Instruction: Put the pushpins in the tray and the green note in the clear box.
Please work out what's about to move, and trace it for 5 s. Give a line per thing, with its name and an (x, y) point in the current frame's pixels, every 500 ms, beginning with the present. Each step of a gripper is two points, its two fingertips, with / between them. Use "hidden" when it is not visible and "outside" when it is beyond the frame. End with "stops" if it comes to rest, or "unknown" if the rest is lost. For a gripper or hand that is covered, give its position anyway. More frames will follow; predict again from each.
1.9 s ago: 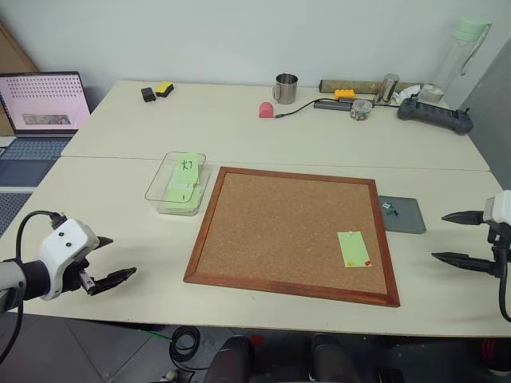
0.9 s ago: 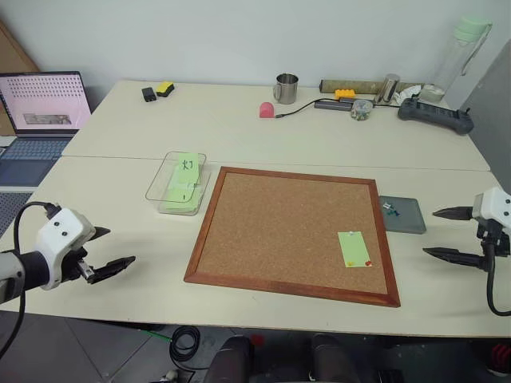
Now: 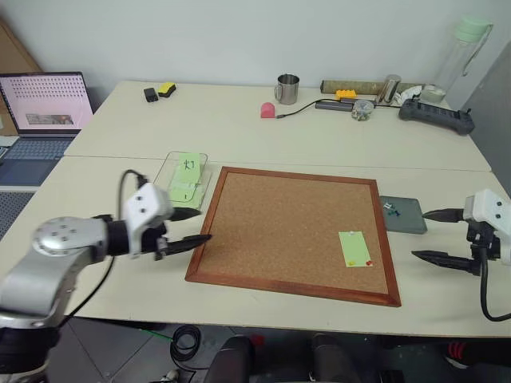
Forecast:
white pushpin: (352, 233) (352, 232) (353, 232) (353, 232) (354, 230) (366, 218) (403, 209) stops
left gripper: (212, 236)/(202, 212) (275, 236)/(273, 232) (290, 237)/(287, 235) stops
right gripper: (411, 252)/(422, 216) (365, 245)/(375, 210) (348, 240)/(357, 213) (349, 235)/(352, 225) (351, 231)/(351, 228) (364, 219)/(365, 217) (399, 213)/(402, 208) (391, 234)/(398, 218) (376, 263)/(381, 243) (371, 265)/(373, 256) (371, 263)/(372, 259)

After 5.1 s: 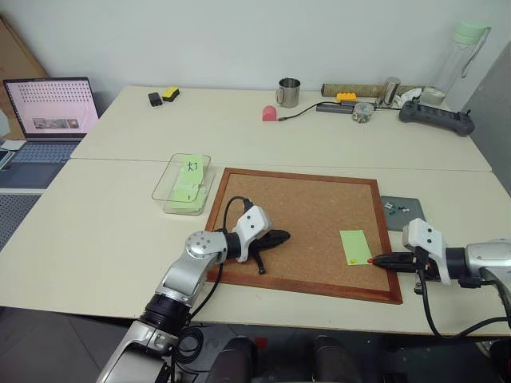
red pushpin: (370, 261) (370, 261) (370, 261) hidden hidden hidden hidden (391, 216) stops
right gripper: (371, 263)/(372, 259) (370, 270)/(373, 251) (364, 266)/(366, 255) (368, 254)/(369, 249) (373, 243)/(374, 240) (394, 212)/(397, 209) (388, 222)/(399, 210) (369, 242)/(378, 216) (349, 265)/(353, 242) (348, 263)/(350, 254) (351, 259)/(351, 255)

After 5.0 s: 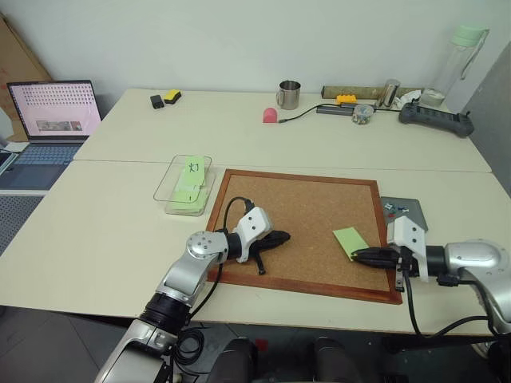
green note: (352, 243) (350, 215) (335, 201) (327, 201) (323, 202) (317, 203) (308, 202) (285, 193) (237, 173) (189, 153) (168, 146)
yellow pushpin: (354, 257) (350, 231) (337, 221) (329, 223) (326, 224) (341, 218) (384, 206) (403, 211) hidden hidden (411, 223)
left gripper: (291, 237)/(288, 234) (294, 231)/(287, 223) (322, 219)/(307, 214) (328, 209)/(315, 207) (325, 203)/(319, 202) (319, 202)/(316, 201) (311, 201)/(308, 199) (288, 191)/(286, 190) (240, 172)/(238, 170) (192, 152)/(190, 150) (172, 145)/(169, 144)
right gripper: (351, 259)/(351, 255) (347, 233)/(348, 229) (333, 223)/(334, 219) (326, 224)/(327, 220) (322, 225)/(323, 221) (337, 219)/(338, 215) (380, 207)/(384, 203) (394, 210)/(399, 202) (378, 212)/(382, 190) (362, 213)/(366, 177) (353, 209)/(356, 167)

